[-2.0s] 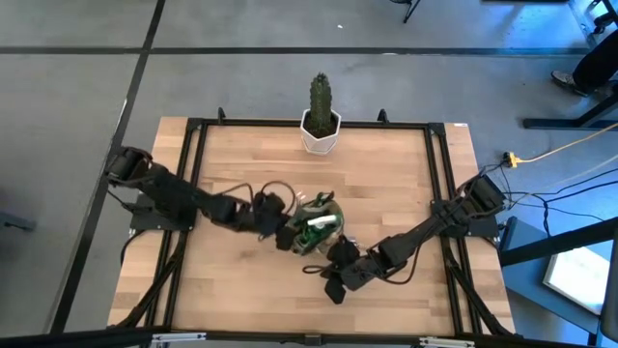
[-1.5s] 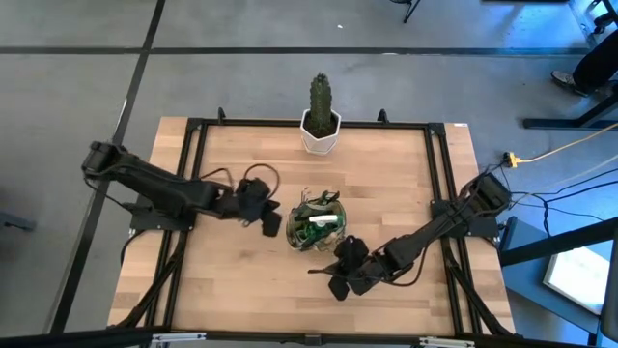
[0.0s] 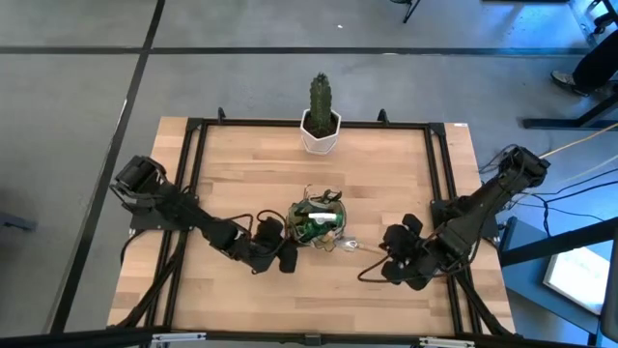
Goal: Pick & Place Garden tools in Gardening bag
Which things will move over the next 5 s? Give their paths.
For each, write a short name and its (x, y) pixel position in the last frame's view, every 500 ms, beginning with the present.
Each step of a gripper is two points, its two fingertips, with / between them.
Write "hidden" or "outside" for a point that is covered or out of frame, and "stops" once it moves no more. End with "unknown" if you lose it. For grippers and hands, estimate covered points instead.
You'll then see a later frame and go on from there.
green gardening bag: (317, 221) (317, 217) (321, 215) (321, 215) (321, 215) (321, 215) (321, 215) (321, 215) (321, 211) stops
small trowel with wooden handle: (361, 248) (361, 248) (361, 248) (361, 248) (361, 248) (361, 248) (359, 248) (357, 246) (352, 254) (350, 254) (355, 240)
robot's left gripper: (300, 246)/(300, 246) (296, 236)/(296, 236) (300, 229)/(300, 229) (290, 225)/(290, 225) (289, 223)/(289, 223) (288, 228)/(288, 228) (289, 233)/(289, 233) (289, 236)/(289, 236) (289, 237)/(289, 237) (287, 248)/(287, 248) (302, 241)/(302, 241)
robot's right gripper: (380, 246)/(380, 246) (381, 248)/(381, 248) (382, 245)/(382, 245) (377, 251)/(377, 251) (384, 249)/(385, 242) (375, 253)/(378, 237) (369, 254)/(372, 239) (369, 253)/(372, 241) (364, 262)/(365, 259) (362, 260)/(363, 257) (365, 249)/(366, 247)

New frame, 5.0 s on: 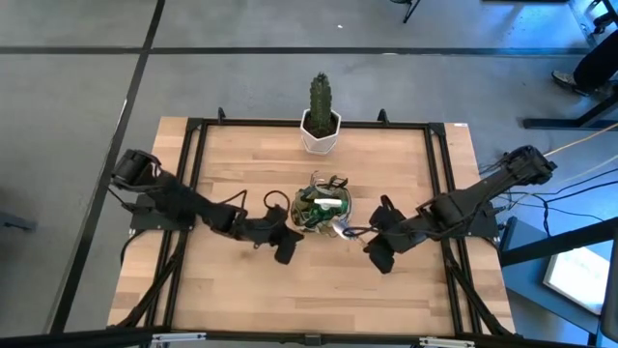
small trowel with wooden handle: (355, 239) (353, 237) (347, 246) (354, 247) (373, 242) (391, 249) (394, 247) (385, 241) (377, 235) (371, 232) (367, 234)
robot's left gripper: (304, 239)/(304, 239) (299, 220)/(299, 220) (299, 212)/(299, 212) (284, 215)/(284, 215) (295, 207)/(295, 208) (352, 215)/(350, 221) (362, 207)/(359, 222) (362, 213)/(358, 228) (363, 207)/(360, 222) (363, 211)/(360, 221) (361, 219)/(361, 219)
robot's right gripper: (365, 249)/(366, 247) (363, 250)/(364, 247) (359, 252)/(361, 249) (345, 272)/(344, 269) (383, 253)/(379, 253) (400, 258)/(395, 259) (401, 257)/(397, 258) (395, 249)/(390, 250) (384, 244)/(380, 244) (380, 241)/(376, 242) (373, 239)/(368, 239)

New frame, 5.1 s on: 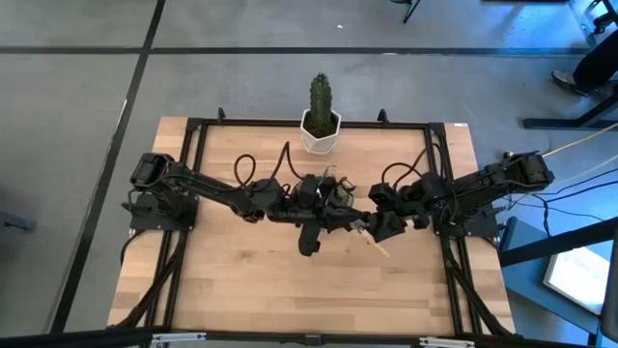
small trowel with wooden handle: (366, 234) (355, 224) (346, 217) hidden hidden hidden hidden hidden hidden hidden hidden
robot's left gripper: (361, 218)/(361, 218) (362, 217)/(362, 217) (354, 208)/(354, 208) (368, 204)/(368, 204) (360, 176)/(360, 176) (360, 183)/(360, 183) (355, 187)/(355, 187) (359, 199)/(359, 199) (359, 199)/(359, 199) (355, 194)/(359, 198) (357, 180)/(368, 190)
robot's right gripper: (373, 238)/(369, 239) (371, 234)/(368, 235) (365, 240)/(363, 240) (381, 231)/(380, 230) (387, 234)/(386, 232) (392, 238)/(391, 237) stops

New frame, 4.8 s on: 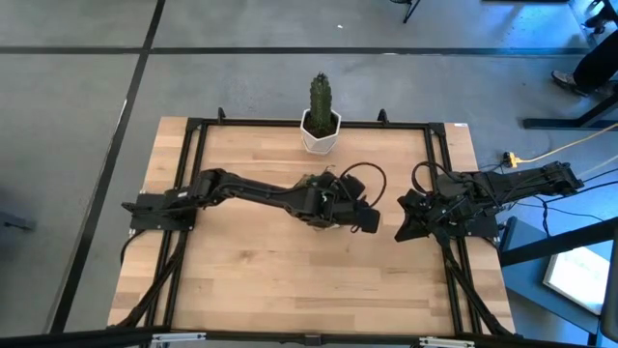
robot's left gripper: (355, 189)/(364, 198) (358, 179)/(368, 188) (318, 164)/(318, 164) (326, 157)/(326, 157) (313, 168)/(313, 168) (301, 162)/(301, 162) (310, 179)/(310, 179) (309, 190)/(309, 190) (306, 181)/(306, 181) (293, 145)/(293, 145) (295, 135)/(295, 135)
robot's right gripper: (396, 241)/(395, 240) (396, 241)/(395, 240) (378, 227)/(378, 226) (358, 229)/(358, 229) (357, 229)/(357, 229) (344, 238)/(344, 238) (342, 235)/(342, 235) (343, 232)/(343, 232) (341, 238)/(341, 238) (345, 249)/(345, 249) (368, 232)/(368, 232)

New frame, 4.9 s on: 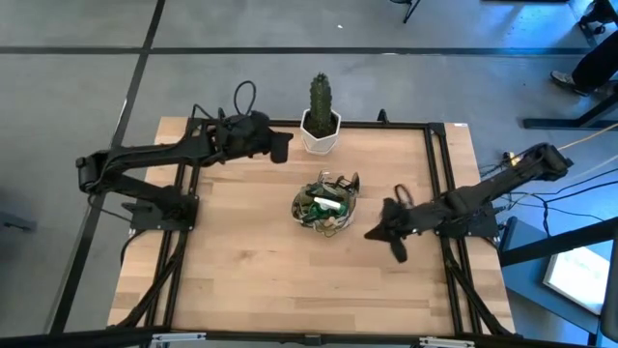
robot's left gripper: (294, 137)/(294, 137) (308, 135)/(308, 135) (319, 135)/(319, 135) (320, 135)/(320, 135) (319, 132)/(319, 132) (319, 132)/(319, 132) (321, 136)/(321, 136) (321, 138)/(321, 138) (322, 142)/(322, 142) (324, 155)/(324, 155) (325, 165)/(325, 165)
robot's right gripper: (363, 238)/(363, 238) (386, 205)/(386, 205) (388, 201)/(388, 201) (385, 194)/(385, 194) stops

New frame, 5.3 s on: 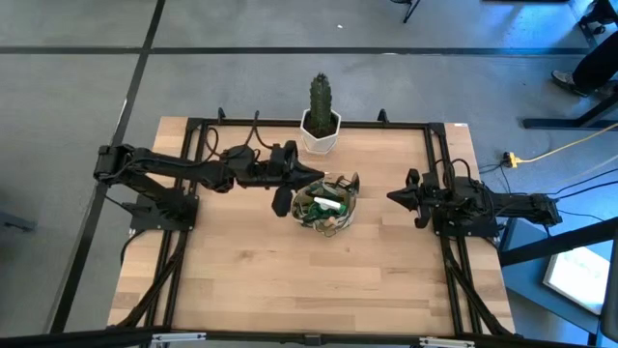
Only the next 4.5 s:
robot's left gripper: (325, 176)/(325, 176) (262, 182)/(262, 182) (238, 198)/(238, 198) (247, 200)/(247, 200) (246, 196)/(246, 196) (249, 199)/(249, 199) (245, 197)/(245, 197) stops

